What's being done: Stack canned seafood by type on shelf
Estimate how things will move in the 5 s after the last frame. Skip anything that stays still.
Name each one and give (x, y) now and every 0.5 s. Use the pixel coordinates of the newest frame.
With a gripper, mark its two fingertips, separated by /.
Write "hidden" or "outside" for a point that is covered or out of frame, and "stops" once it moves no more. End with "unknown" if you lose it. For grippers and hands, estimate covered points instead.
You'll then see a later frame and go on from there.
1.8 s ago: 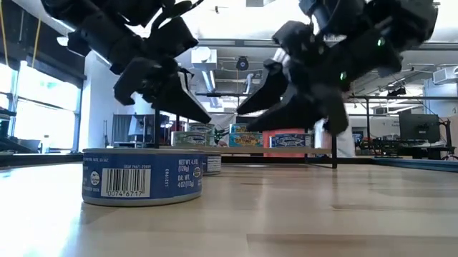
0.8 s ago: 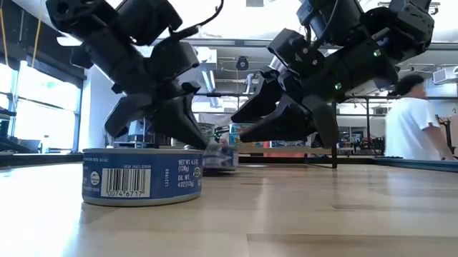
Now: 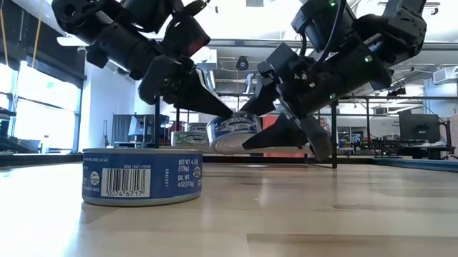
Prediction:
dark blue tuna can: (235, 133) (240, 136) (279, 79) (280, 107) (283, 123) (284, 131) stops
robot's left gripper: (231, 115)/(231, 115) (228, 110)/(227, 110) (204, 120)/(204, 121) (213, 100)/(214, 100) (213, 100)/(213, 100) (213, 100)/(213, 100) (213, 100)/(213, 99) (217, 75)/(216, 75) (227, 3)/outside (133, 100)/(132, 99) (100, 127)/(105, 128)
robot's right gripper: (244, 147)/(234, 124) (243, 135)/(241, 127) (277, 74)/(279, 70) (278, 106)/(277, 101) (281, 129)/(280, 124) (282, 133)/(279, 123) (257, 106)/(259, 106) (267, 39)/(264, 60) (269, 53)/(269, 67) (267, 92)/(267, 101) (264, 95)/(265, 103)

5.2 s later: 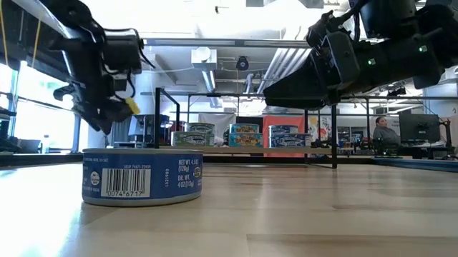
pale green tuna can: hidden hidden hidden hidden hidden hidden hidden hidden (200, 128) (206, 140) (208, 144)
robot's left gripper: (99, 129)/(106, 133) (103, 151)/(107, 152) (112, 161)/(113, 161) (166, 106)/(166, 105) (136, 117)/(125, 122) (130, 159)/(124, 165) (166, 133)/(166, 133) (188, 117)/(188, 117) (197, 105)/(197, 105) (206, 90)/(202, 93) (217, 116)/(218, 130)
robot's right gripper: (264, 96)/(265, 104) (264, 97)/(266, 105) (264, 97)/(266, 106) (264, 97)/(266, 106) (264, 97)/(266, 106) (264, 97)/(266, 105) (270, 99)/(263, 99) (248, 118)/(238, 102) (214, 145)/(208, 124) (220, 152)/(221, 148) (220, 153)/(222, 149)

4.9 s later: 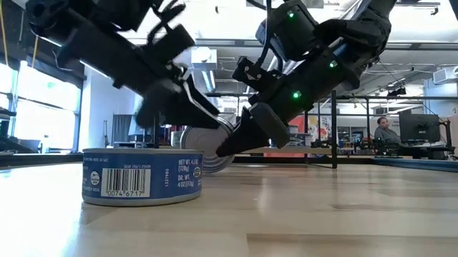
pale green tuna can: (208, 144) (209, 145) (199, 115) (190, 111) (188, 117) (189, 119) (191, 125) (195, 142) (186, 146) (184, 128) (183, 105)
robot's left gripper: (218, 113)/(218, 126) (213, 131)/(213, 138) (197, 96)/(196, 106) (194, 105)/(193, 114) (194, 109)/(193, 123) (193, 107)/(193, 123) (193, 102)/(196, 115) (199, 109)/(198, 118) (185, 115)/(189, 120) (177, 142)/(179, 143) (188, 121)/(187, 116)
robot's right gripper: (219, 153)/(221, 149) (221, 156)/(223, 150) (272, 134)/(273, 127) (271, 132)/(273, 124) (271, 132)/(273, 124) (270, 132)/(272, 124) (269, 131)/(270, 124) (279, 140)/(278, 131) (253, 142)/(254, 135) (237, 136)/(238, 131) (236, 119)/(231, 106)

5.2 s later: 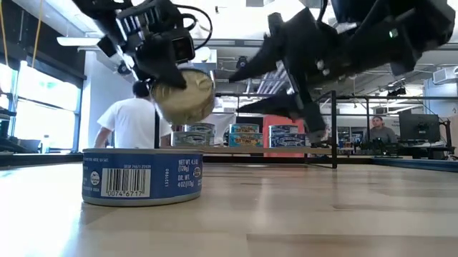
pale green tuna can: (183, 96) (197, 79) (196, 74) (217, 113) (230, 140) (230, 137) (231, 133) (235, 123) (223, 138) (242, 100) (246, 71)
robot's left gripper: (187, 101)/(184, 90) (201, 85)/(198, 71) (208, 88)/(203, 65) (226, 74)/(221, 60) (227, 77)/(218, 90) (231, 124)/(226, 136) (225, 136)/(223, 141) (232, 126)/(231, 129) (224, 134)/(223, 138) (246, 94)/(246, 94) (247, 64)/(246, 63)
robot's right gripper: (238, 112)/(231, 85) (225, 93)/(213, 65) (217, 84)/(212, 67) (226, 108)/(225, 100) (235, 132)/(238, 131) (235, 133)/(238, 131) (246, 129)/(247, 128) (244, 103)/(245, 105) (250, 106)/(250, 101) (261, 126)/(262, 123) (246, 81)/(247, 80)

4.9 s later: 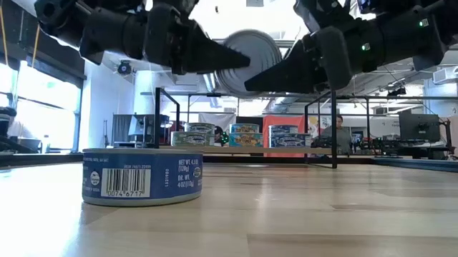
pale green tuna can: (248, 64) (238, 99) (230, 96) (223, 97) (208, 99) (192, 112) (188, 118) (189, 118) (189, 118) (190, 120) (190, 126)
robot's left gripper: (249, 66)/(249, 64) (237, 55)/(235, 59) (234, 69)/(233, 78) (235, 73)/(234, 81) (215, 78)/(214, 87) (201, 98)/(200, 106) (195, 107)/(194, 120) (198, 107)/(196, 124) (195, 104)/(195, 121) (192, 107)/(194, 122) (199, 100)/(205, 110)
robot's right gripper: (246, 86)/(248, 85) (244, 109)/(246, 106) (235, 107)/(237, 105) (234, 106)/(237, 104) (267, 120)/(272, 113) (274, 118)/(281, 109) (274, 117)/(281, 109) (274, 118)/(281, 109) (273, 117)/(280, 109) (273, 117)/(280, 109) (268, 113)/(276, 106)

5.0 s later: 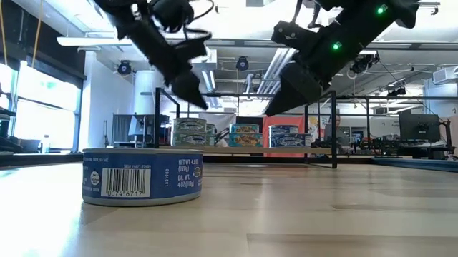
turquoise tuna can: hidden hidden hidden hidden (276, 164) (279, 164) (282, 164) (276, 160) (281, 151) (277, 145) (273, 138)
robot's left gripper: (199, 100)/(205, 110) (231, 68)/(241, 60) (242, 61)/(252, 51) (205, 75)/(214, 72) (221, 111)/(229, 106) (271, 147)/(266, 159) (272, 167)/(272, 167) (275, 143)/(275, 143) (283, 133)/(283, 133) (290, 125)/(290, 125) (244, 116)/(244, 116)
robot's right gripper: (268, 113)/(276, 106) (319, 27)/(311, 37) outside (366, 168)/(363, 168) (260, 120)/(260, 120) (291, 85)/(291, 86) (316, 68)/(315, 69) (331, 65)/(325, 67) (311, 146)/(299, 123) (302, 153)/(297, 132) (294, 144)/(291, 132)

